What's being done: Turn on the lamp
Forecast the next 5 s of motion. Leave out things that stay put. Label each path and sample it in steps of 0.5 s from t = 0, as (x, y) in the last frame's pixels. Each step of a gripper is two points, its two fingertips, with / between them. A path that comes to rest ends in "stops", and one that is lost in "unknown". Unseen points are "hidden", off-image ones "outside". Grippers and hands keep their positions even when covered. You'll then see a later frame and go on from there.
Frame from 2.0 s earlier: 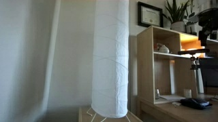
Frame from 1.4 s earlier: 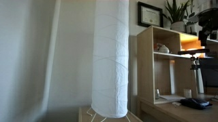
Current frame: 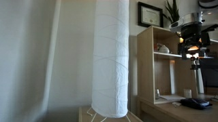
gripper: (184, 60)/(200, 57) (182, 63)/(201, 62) (180, 65)/(204, 64) (185, 68)/(213, 63) (184, 68)/(212, 64) (186, 78)/(217, 74) (183, 96)/(216, 93) (168, 107)/(199, 109) (161, 113)/(190, 116) outside outside

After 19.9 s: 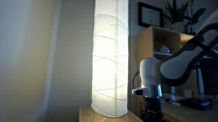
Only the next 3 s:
gripper: outside outside outside outside outside (151, 120)/(151, 120) (157, 121)/(158, 121)

